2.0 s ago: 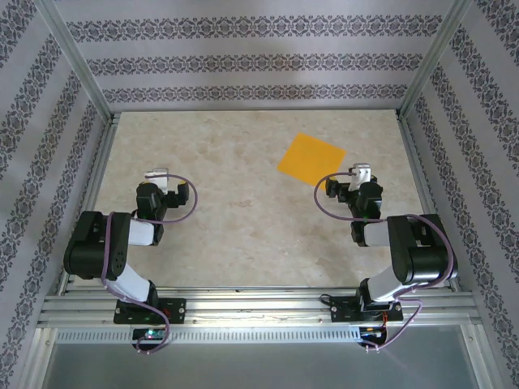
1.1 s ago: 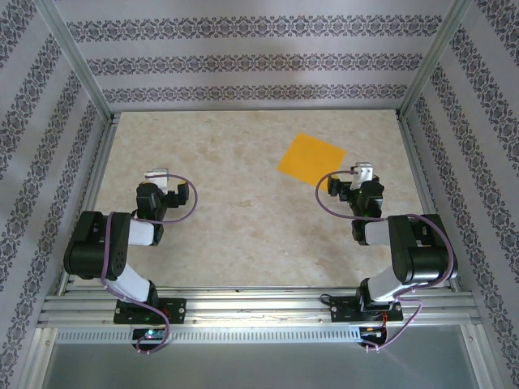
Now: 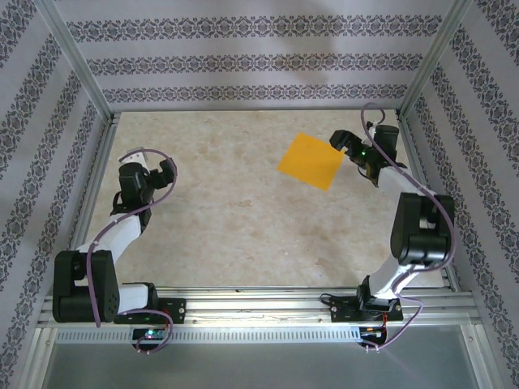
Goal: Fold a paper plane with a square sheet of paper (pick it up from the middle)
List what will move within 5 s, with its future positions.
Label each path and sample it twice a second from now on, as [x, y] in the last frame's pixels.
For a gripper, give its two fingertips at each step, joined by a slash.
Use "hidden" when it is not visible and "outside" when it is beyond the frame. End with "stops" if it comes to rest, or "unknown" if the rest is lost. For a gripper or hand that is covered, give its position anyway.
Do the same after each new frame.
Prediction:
orange square paper sheet: [311, 160] [311, 162] [310, 163] [301, 169] [291, 176] [277, 187] [262, 201] [254, 211] [249, 218] stops
robot's left gripper: [141, 169]/[167, 161] [162, 177]/[183, 168] [176, 174]/[197, 166] [212, 181]/[234, 179] [213, 183]/[235, 181] [218, 182]/[240, 179] [207, 184]/[231, 182] [203, 186]/[227, 183] [238, 195]/[258, 196] [238, 209]/[257, 210] [239, 213]/[258, 214]
robot's right gripper: [334, 137]/[351, 150] [312, 150]/[326, 164] [303, 162]/[320, 173] [279, 183]/[300, 188] [283, 177]/[302, 183] [277, 185]/[296, 189] [257, 212]/[275, 209] [251, 219]/[267, 218] [290, 198]/[311, 204] [294, 197]/[317, 206] [292, 201]/[314, 210]

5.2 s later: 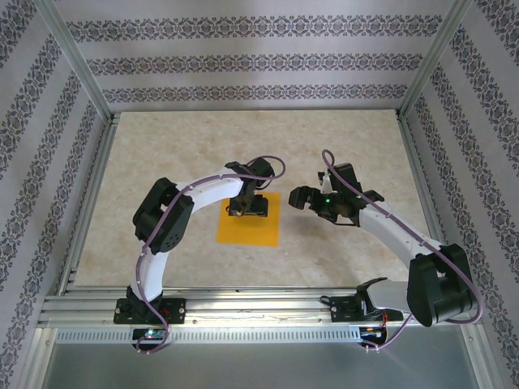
orange square paper sheet: [249, 218] [249, 218] [248, 218] [247, 218] [247, 218] [247, 218] [247, 218] [248, 218] [252, 217] [265, 213] [276, 210]
robot's left gripper: [240, 214]/[260, 215] [240, 216]/[260, 217] [239, 216]/[260, 217] [238, 215]/[259, 216] [237, 216]/[258, 217] [237, 216]/[258, 217] [238, 216]/[258, 218] [240, 216]/[256, 217] [247, 215]/[257, 216] [256, 214]/[264, 215] [277, 200]/[283, 198]
robot's right gripper: [291, 201]/[313, 210] [290, 202]/[312, 211] [290, 202]/[312, 211] [289, 203]/[311, 212] [289, 203]/[311, 212] [289, 204]/[311, 212] [289, 204]/[312, 213] [290, 203]/[313, 212] [296, 200]/[318, 210] [310, 198]/[331, 211] [318, 193]/[336, 208]

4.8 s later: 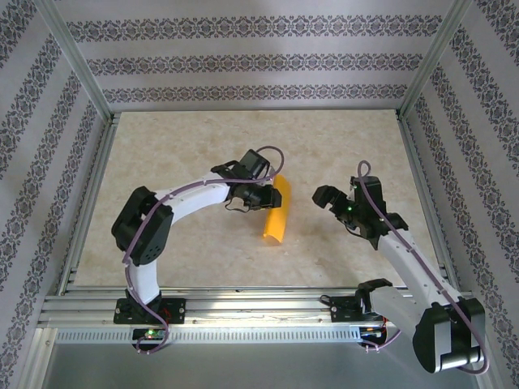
orange square paper sheet: [277, 209] [274, 212] [272, 215] [269, 216] [266, 216] stops
robot's left gripper: [271, 206]/[278, 205] [275, 202]/[280, 199] [264, 214]/[270, 211] [255, 216]/[265, 213] [248, 216]/[260, 213] stops
robot's right gripper: [317, 195]/[337, 210] [309, 188]/[323, 202] [289, 194]/[302, 204] [286, 199]/[301, 209] [283, 202]/[298, 212] [281, 206]/[295, 216] [282, 205]/[297, 215] [283, 203]/[298, 212] stops

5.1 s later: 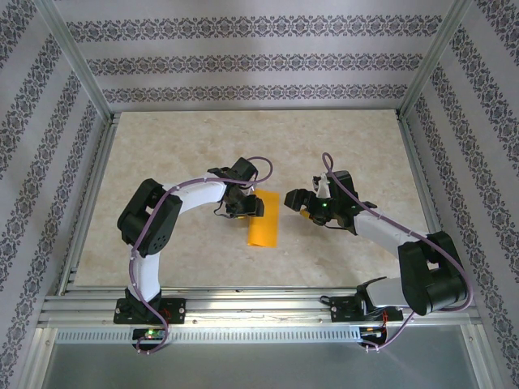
robot's left gripper: [246, 216]/[259, 216] [246, 216]/[259, 216] [246, 216]/[259, 216] [246, 216]/[259, 216] [246, 216]/[259, 216] [246, 216]/[259, 216] [246, 216]/[259, 216] [243, 212]/[257, 210] [258, 202]/[258, 202] [262, 209]/[262, 209] [256, 217]/[256, 217]
robot's right gripper: [284, 202]/[300, 212] [285, 203]/[300, 213] [288, 209]/[295, 213] [285, 218]/[285, 218] [275, 219]/[275, 219] stops

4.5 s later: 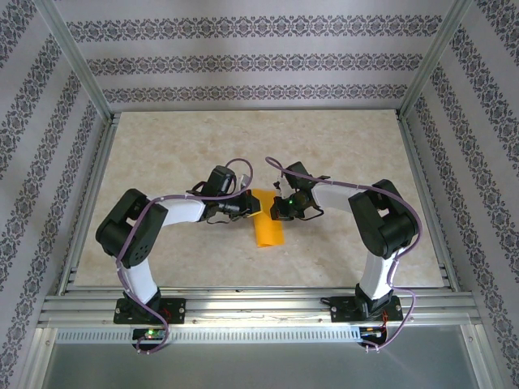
robot's left gripper: [262, 209]/[262, 209] [256, 217]/[256, 217] [253, 219]/[253, 219] [258, 223]/[259, 223] [255, 229]/[256, 228] [260, 231]/[261, 230] [256, 236]/[257, 236] [261, 238]/[263, 238] [255, 245]/[257, 244] [262, 239]/[264, 238] [257, 248]/[259, 247]

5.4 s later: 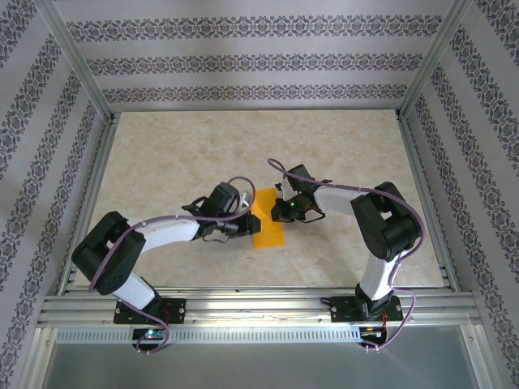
robot's left gripper: [258, 230]/[261, 229] [258, 215]/[261, 214] [255, 216]/[258, 215] [257, 206]/[260, 204] [255, 206]/[256, 206] [258, 199]/[258, 199] [255, 200]/[255, 200] [252, 196]/[252, 196] [251, 193]/[251, 193] [248, 189]/[248, 189] [245, 185]/[245, 185]

